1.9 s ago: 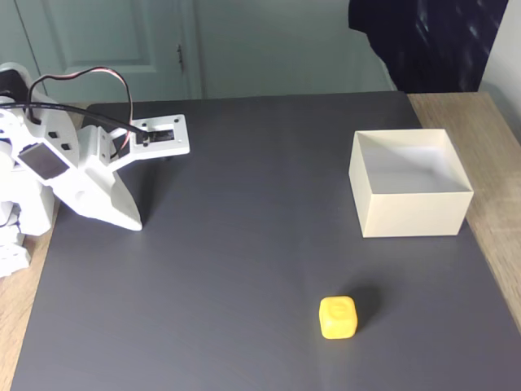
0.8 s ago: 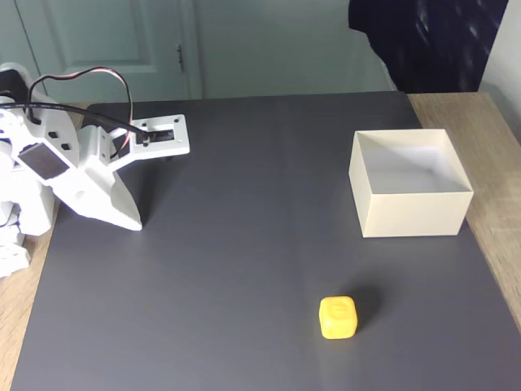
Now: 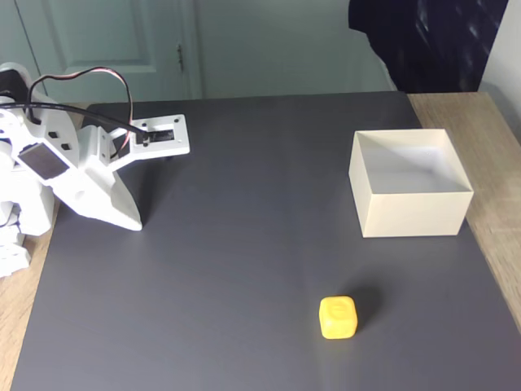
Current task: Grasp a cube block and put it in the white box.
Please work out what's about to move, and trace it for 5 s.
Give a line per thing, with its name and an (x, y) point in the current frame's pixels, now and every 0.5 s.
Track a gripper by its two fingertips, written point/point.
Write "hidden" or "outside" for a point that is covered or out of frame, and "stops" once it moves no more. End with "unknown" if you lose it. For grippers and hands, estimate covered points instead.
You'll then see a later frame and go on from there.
gripper: (145, 231)/(145, 231) (145, 231)/(145, 231) (145, 231)/(145, 231) (145, 234)/(145, 234) (149, 220)/(149, 220) (161, 209)/(161, 209) (184, 195)/(184, 195) (241, 183)/(241, 183) (319, 239)/(320, 237) (333, 293)/(339, 290) (342, 327)/(372, 311)

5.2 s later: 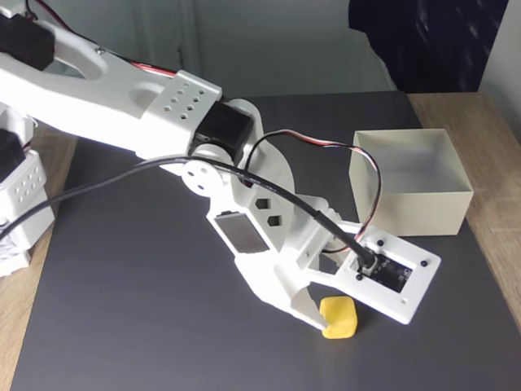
yellow cube: (338, 318) (338, 318) (338, 318) (339, 316) (343, 308) (354, 270) (366, 228) (377, 185) (407, 147) (428, 120) (414, 147)
gripper: (345, 342)/(391, 320) (334, 362)/(381, 341) (351, 355)/(393, 335) (353, 345)/(392, 325) (355, 327)/(398, 303) (341, 325)/(359, 316) (339, 308)/(356, 299) (391, 202)/(405, 188) (452, 126)/(461, 108) (447, 136)/(455, 120) (440, 146)/(452, 124)

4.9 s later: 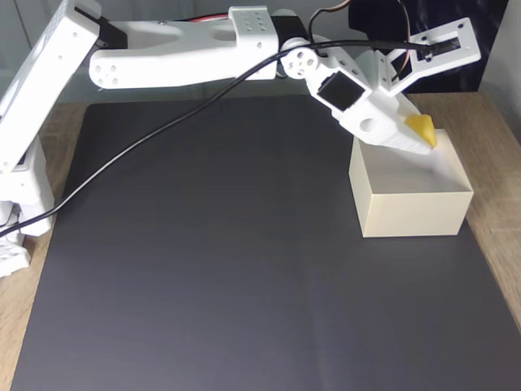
yellow cube: (418, 132) (400, 191) (387, 195) stops
gripper: (440, 146)/(448, 129) (436, 161)/(451, 136) (386, 123)/(386, 123) (294, 114)/(295, 114) (239, 140)/(240, 140) (216, 156)/(216, 155) (204, 174)/(204, 173) (166, 221)/(166, 220) (151, 230)/(152, 230) (145, 235)/(145, 235) (144, 236)/(145, 235)

